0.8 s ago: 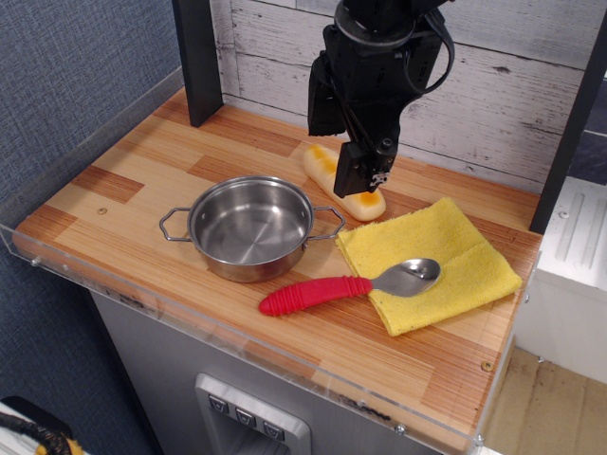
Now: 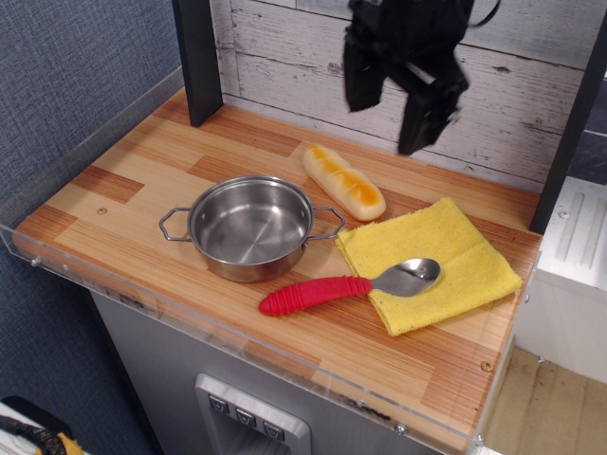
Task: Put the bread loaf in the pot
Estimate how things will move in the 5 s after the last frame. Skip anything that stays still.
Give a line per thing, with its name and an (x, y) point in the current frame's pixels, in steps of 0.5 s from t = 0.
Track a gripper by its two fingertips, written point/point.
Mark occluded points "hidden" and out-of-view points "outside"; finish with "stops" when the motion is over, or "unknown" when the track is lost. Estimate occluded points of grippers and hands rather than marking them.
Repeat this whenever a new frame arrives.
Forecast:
black robot gripper: (357, 110)/(406, 154) (345, 136)/(414, 155) (316, 156)/(395, 160) (260, 166)/(333, 170) (233, 187)/(303, 190) (264, 187)/(329, 194) (271, 186)/(335, 193) (288, 175)/(353, 178) (304, 165)/(372, 163) (304, 185)/(370, 183) (298, 193)/(363, 192)

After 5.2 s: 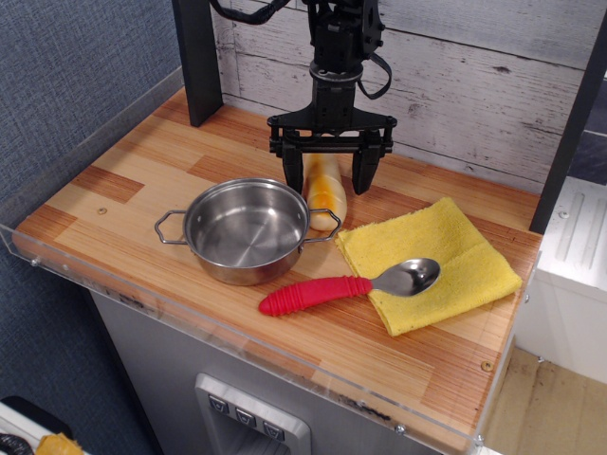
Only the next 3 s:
toy bread loaf: (325, 186) (332, 188) (334, 182) (354, 127) (374, 72) (293, 120) (212, 169)
black robot gripper: (295, 194)/(359, 193) (306, 204)/(359, 202) (310, 192)/(358, 199) (329, 135)/(377, 149) (348, 77)/(396, 100) (268, 126)/(318, 145) (189, 174)/(239, 190)

